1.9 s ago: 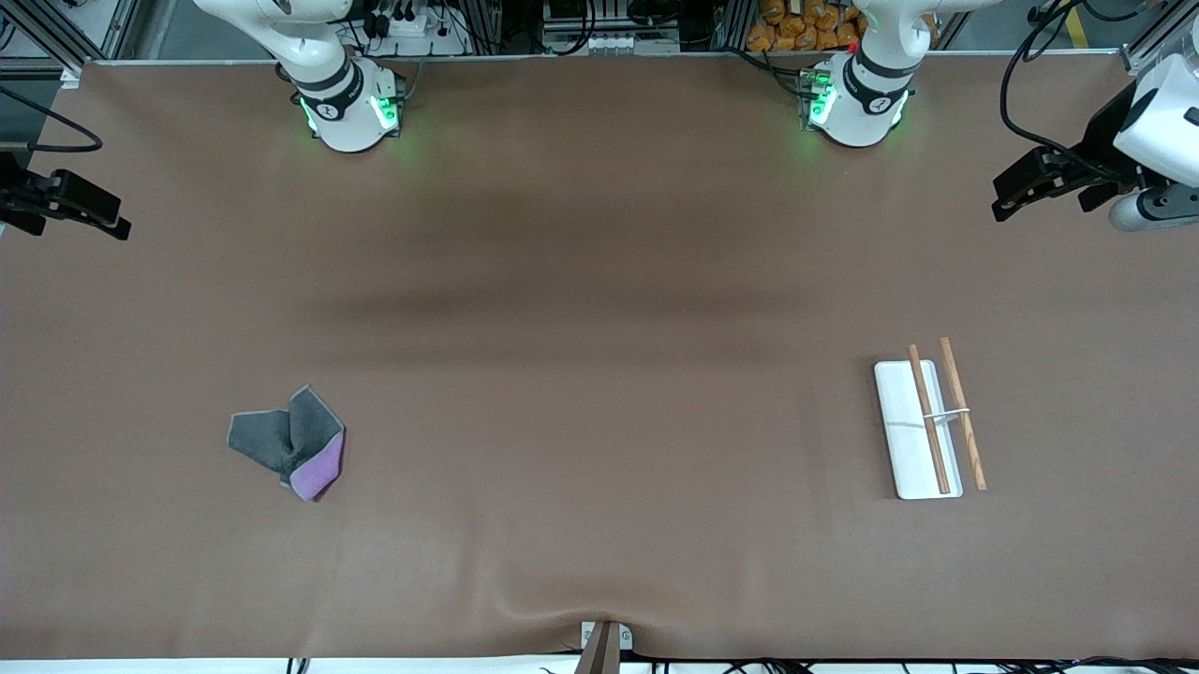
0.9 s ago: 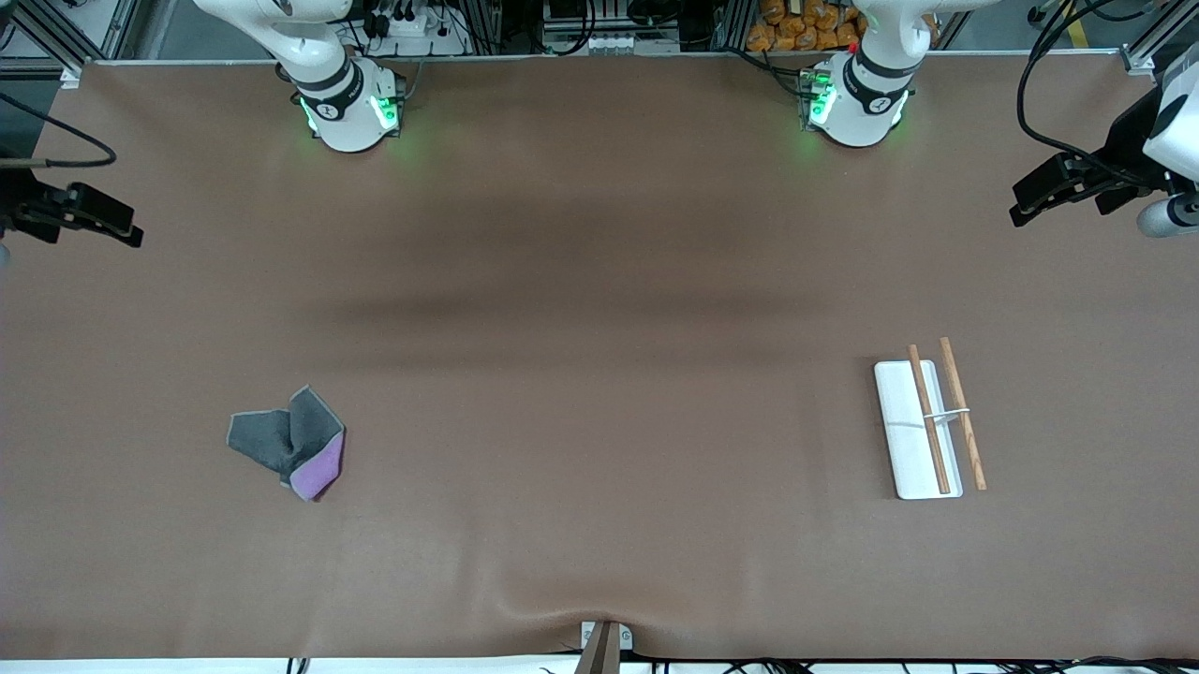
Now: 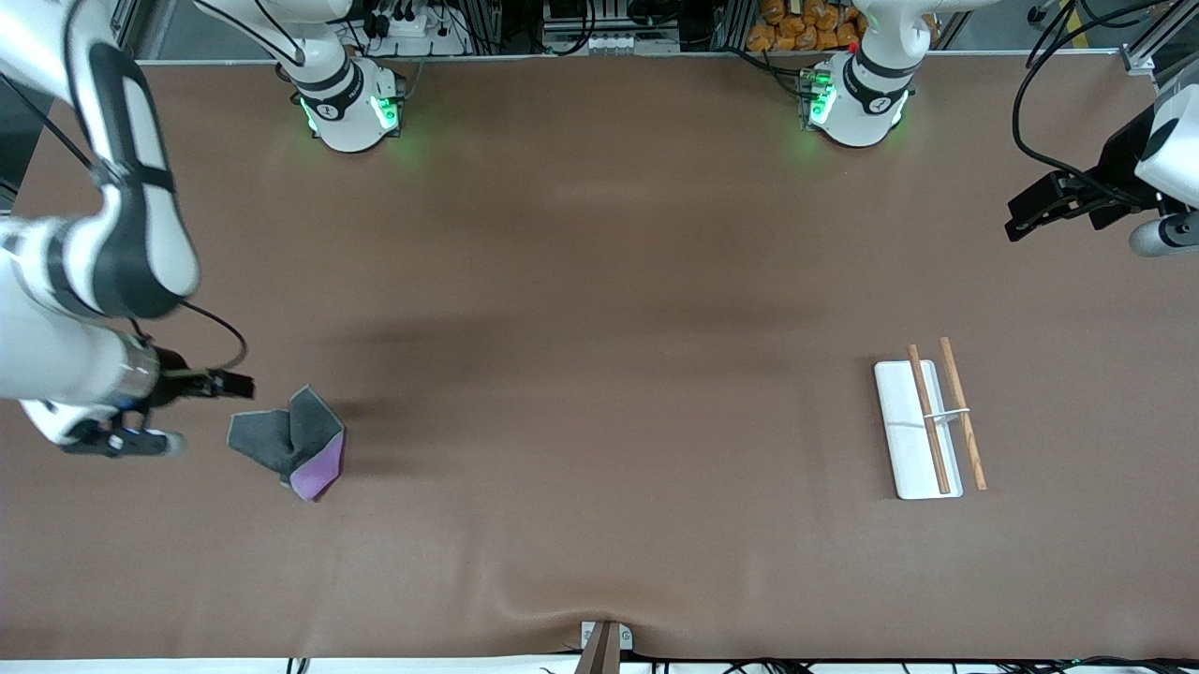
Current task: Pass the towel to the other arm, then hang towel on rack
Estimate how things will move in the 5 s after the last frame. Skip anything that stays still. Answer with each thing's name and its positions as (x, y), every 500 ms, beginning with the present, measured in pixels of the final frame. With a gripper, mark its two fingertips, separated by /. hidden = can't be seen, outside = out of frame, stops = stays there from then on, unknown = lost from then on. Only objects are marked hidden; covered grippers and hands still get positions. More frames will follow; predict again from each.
grey and purple towel: (292, 442) (292, 442) (293, 442) (305, 443) (339, 443) (391, 432) (516, 382) (613, 329) (651, 315) (667, 318) (673, 321)
robot's left gripper: (1012, 235)/(1089, 224) (1015, 240)/(1091, 228) (1014, 244)/(1090, 232) (1013, 245)/(1088, 233) (1006, 256)/(1081, 244) (983, 277)/(1056, 267) (903, 347)/(964, 334) (822, 369)/(871, 344) (790, 372)/(831, 336) (735, 378)/(771, 335) (701, 376)/(727, 342)
robot's right gripper: (191, 393)/(250, 394) (243, 453)/(297, 440) (253, 468)/(303, 452) (280, 462)/(296, 457) (304, 460)/(307, 459) (369, 453)/(372, 452) (495, 403)/(498, 403) (615, 331)/(618, 330) (638, 320)/(641, 319) (662, 318)/(665, 317) (660, 324)/(664, 323)

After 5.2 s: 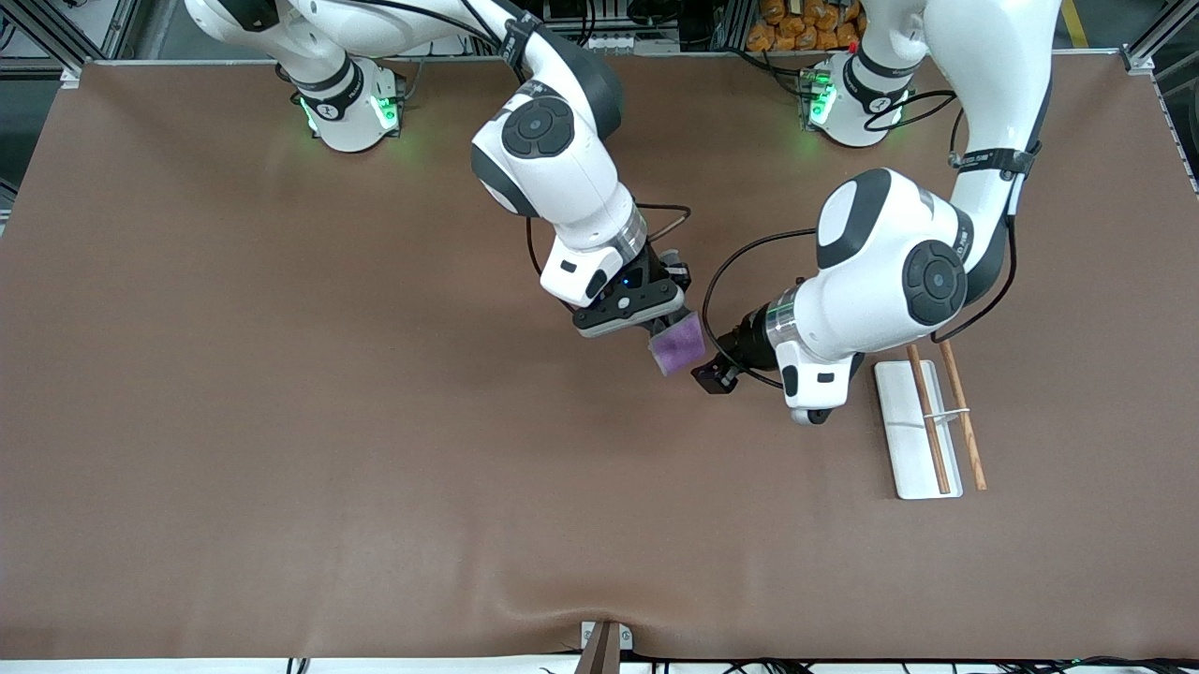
grey and purple towel: (673, 322) (671, 322) (676, 325) (713, 344) (750, 363) (795, 387) (840, 401) (882, 409) (927, 409) (947, 406) (942, 406)
robot's left gripper: (697, 375)/(720, 344) (687, 363)/(702, 343) (691, 353)/(692, 351) (729, 370)/(730, 368) (789, 377)/(790, 376) (827, 384)/(829, 384) (886, 403)/(888, 403) (923, 409)/(925, 409) (993, 410)/(996, 411) (1026, 405)/(1028, 406) (1011, 406)/(1015, 408)
robot's right gripper: (660, 324)/(664, 323) (659, 326)/(663, 325) (659, 327)/(662, 326) (658, 331)/(668, 328) (592, 361)/(649, 347) (467, 376)/(531, 361) (315, 347)/(383, 333) (193, 305)/(265, 295) (90, 271)/(168, 259) (50, 255)/(132, 246) (4, 235)/(88, 233)

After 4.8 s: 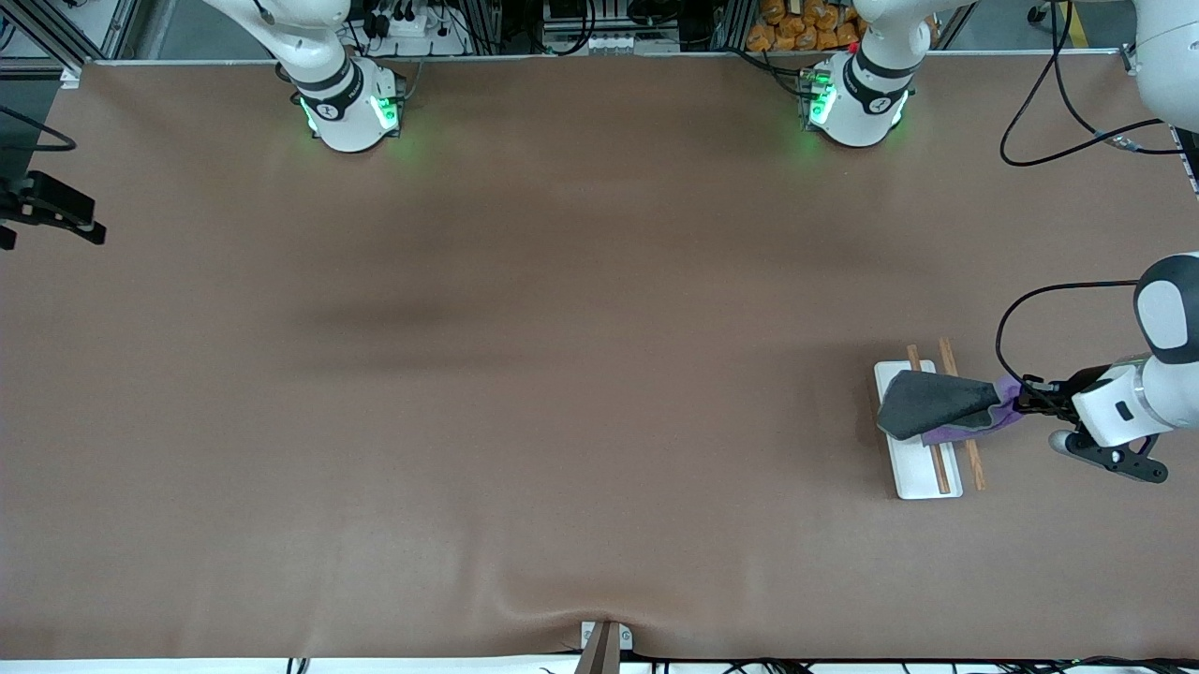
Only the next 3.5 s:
robot's left gripper: (1018, 406)/(1022, 407) (1013, 407)/(1015, 407) (1020, 405)/(1024, 406) (1008, 403)/(1042, 415) (1032, 394)/(1090, 414) (1040, 371)/(1108, 399) (1046, 346)/(1124, 360) (1020, 279)/(1102, 278)
robot's right gripper: (16, 241)/(100, 237) (7, 226)/(89, 228) (18, 227)/(97, 228) (21, 227)/(97, 234) (25, 227)/(100, 236) (24, 227)/(98, 236) (22, 226)/(97, 236) (9, 216)/(84, 226)

